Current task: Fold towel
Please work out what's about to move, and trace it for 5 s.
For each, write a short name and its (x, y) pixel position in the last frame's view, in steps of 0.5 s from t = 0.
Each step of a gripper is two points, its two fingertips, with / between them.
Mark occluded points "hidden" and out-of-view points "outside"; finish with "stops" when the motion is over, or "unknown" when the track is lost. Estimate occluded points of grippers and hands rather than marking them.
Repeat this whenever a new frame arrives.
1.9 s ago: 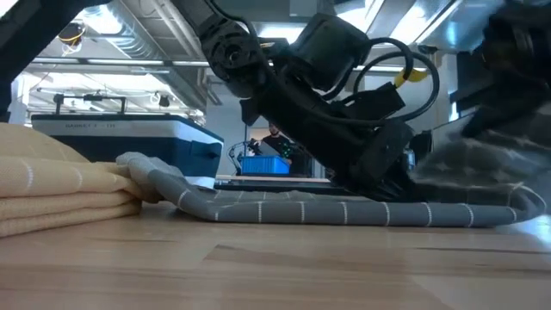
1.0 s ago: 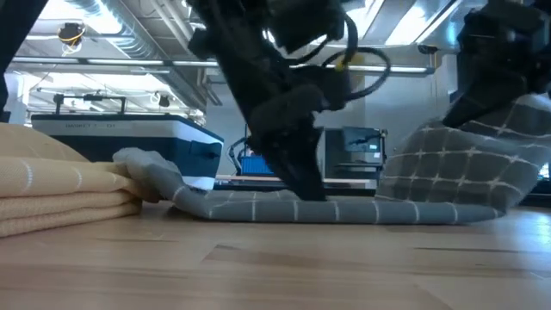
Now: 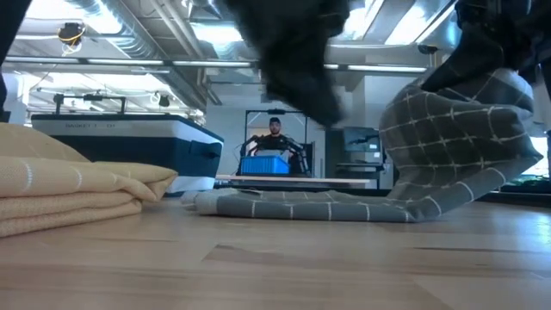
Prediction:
gray checked towel: (417, 164) (411, 164) (390, 165) (366, 168) (355, 174) (344, 179) (334, 184) (324, 189) (313, 193) stops
robot's left gripper: (337, 126)/(345, 119) (278, 205)/(281, 208) (284, 205)/(288, 207) (286, 203)/(290, 205) (251, 144)/(255, 140) (238, 213)/(242, 216) (231, 201)/(234, 201) (222, 112)/(224, 98) (297, 137)/(302, 127) (300, 158)/(304, 147) (298, 163)/(297, 149)
robot's right gripper: (424, 77)/(424, 78) (425, 77)/(425, 78) (373, 82)/(374, 84) (326, 88)/(327, 89) (318, 93)/(319, 95) (280, 107)/(281, 108) (271, 111)/(279, 122) (256, 63)/(273, 96) (379, 110)/(379, 115) (381, 128)/(371, 133) (366, 184)/(360, 179)

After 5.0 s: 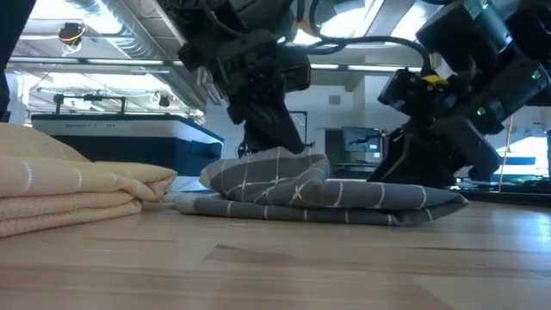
gray checked towel: (313, 193) (305, 181) (294, 179) (294, 182) (294, 185) (296, 188) (301, 189) (298, 189) (298, 190) (303, 191) (314, 194)
robot's left gripper: (298, 163)/(297, 149) (254, 147)/(254, 147) (181, 171)/(179, 170) (98, 150)/(81, 119) (252, 140)/(260, 135) (236, 201)/(236, 198) (244, 186)/(243, 186) (265, 145)/(265, 145) (261, 164)/(261, 164) (259, 165)/(259, 167) (249, 178)/(247, 178)
robot's right gripper: (366, 184)/(360, 179) (374, 196)/(367, 189) (375, 197)/(368, 190) (376, 199)/(369, 191) (377, 200)/(369, 191) (381, 203)/(371, 193) (383, 200)/(372, 190) (392, 193)/(379, 185) (396, 196)/(383, 188) (399, 198)/(386, 189) (373, 157)/(363, 152)

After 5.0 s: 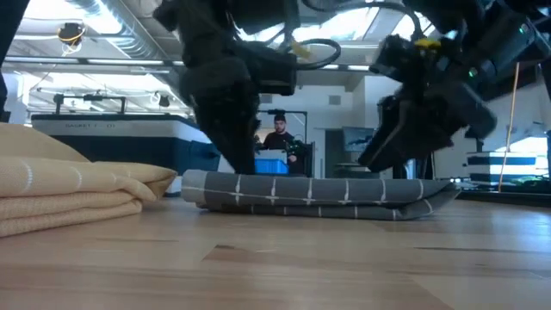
gray checked towel: (315, 195) (315, 197) (332, 198) (329, 198) (326, 198) (315, 199) (310, 200) (314, 198) (317, 195) stops
robot's left gripper: (252, 181)/(250, 181) (224, 212)/(223, 214) (275, 163)/(280, 163) (242, 200)/(247, 206) (263, 159)/(271, 160) (248, 200)/(257, 196) (267, 164)/(276, 160) (240, 189)/(249, 191) (238, 171)/(248, 172) (235, 55)/(237, 38) (177, 122)/(170, 109)
robot's right gripper: (369, 156)/(360, 151) (396, 209)/(386, 197) (369, 122)/(357, 135) (413, 209)/(395, 205) (377, 137)/(375, 149) (385, 198)/(379, 186) (358, 151)/(356, 147) (361, 192)/(361, 184) (338, 175)/(341, 166) (413, 69)/(390, 91) (444, 138)/(415, 142)

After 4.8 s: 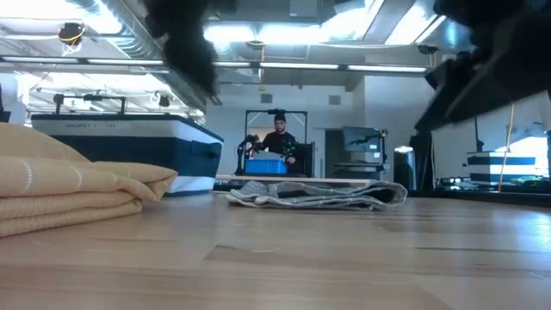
yellow towel with white stripes: (69, 168) (69, 168) (69, 168) (79, 159) (99, 146) (108, 146) (106, 149) (109, 153) (113, 154) (114, 155) (115, 147)
yellow waffle-weave towel: (64, 212) (64, 212) (64, 212) (72, 213) (91, 216) (102, 219) (102, 219) (103, 221) (104, 223) stops
robot's left gripper: (219, 90)/(220, 72) (139, 157)/(121, 147) (119, 183)/(96, 168) (98, 179)/(92, 172) (155, 127)/(154, 126) (163, 126)/(162, 125) (163, 127)/(162, 125) (175, 126)/(171, 116) (155, 91)/(145, 79) (138, 128)/(116, 117) (101, 145)/(91, 140)
robot's right gripper: (446, 99)/(416, 114) (446, 139)/(413, 143) (442, 135)/(409, 139) (430, 127)/(402, 132) (347, 64)/(342, 87) (223, 61)/(239, 105) (173, 81)/(197, 120) (176, 98)/(178, 102) (170, 92)/(171, 93) (171, 94)/(172, 94) (177, 101)/(178, 102)

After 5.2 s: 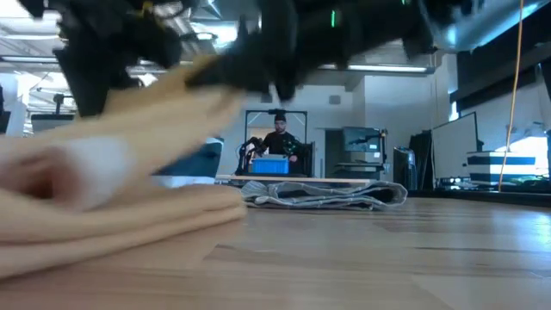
yellow towel with white stripes: (115, 141) (200, 99) (239, 116) (279, 133) (319, 150) (313, 169) (310, 174) (312, 182) stops
robot's left gripper: (89, 131)/(88, 130) (133, 6)/(133, 5) (247, 16)/(247, 15) (257, 70)/(258, 70) (264, 110)/(264, 109) (263, 143)/(263, 143) (254, 151)/(259, 152) (233, 101)/(237, 96) (164, 125)/(156, 117) (143, 195)/(134, 188) (139, 171)/(132, 151)
robot's right gripper: (186, 72)/(186, 72) outside (321, 14)/(322, 14) (343, 43)/(343, 44) (343, 100)/(343, 100) (340, 148)/(342, 148) (327, 149)/(335, 144) (349, 113)/(352, 115) (350, 106)/(343, 126) (354, 176)/(343, 182) (331, 156)/(326, 163)

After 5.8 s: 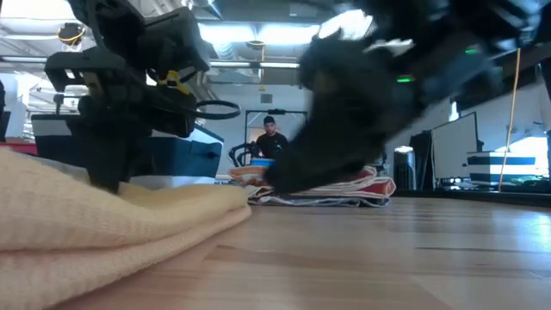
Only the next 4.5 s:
yellow waffle-weave towel: (95, 227) (95, 227) (103, 224) (222, 220) (307, 180) (313, 159) (305, 145) (303, 148) (301, 152) (300, 155)
robot's left gripper: (108, 209)/(103, 202) (105, 210)/(105, 209) (111, 210)/(111, 210) (158, 161)/(158, 161) (261, 113)/(261, 112) (269, 101)/(269, 101) (283, 72)/(284, 72) (278, 66)/(278, 66) (275, 106)/(275, 106) (273, 134)/(273, 134)
robot's right gripper: (265, 162)/(276, 176) (190, 178)/(219, 204) (200, 207)/(209, 214) (259, 157)/(260, 157) (326, 97)/(326, 97) (325, 92)/(325, 91) (326, 75)/(326, 75) (326, 58)/(326, 58) (331, 110)/(331, 110) (325, 145)/(326, 144)

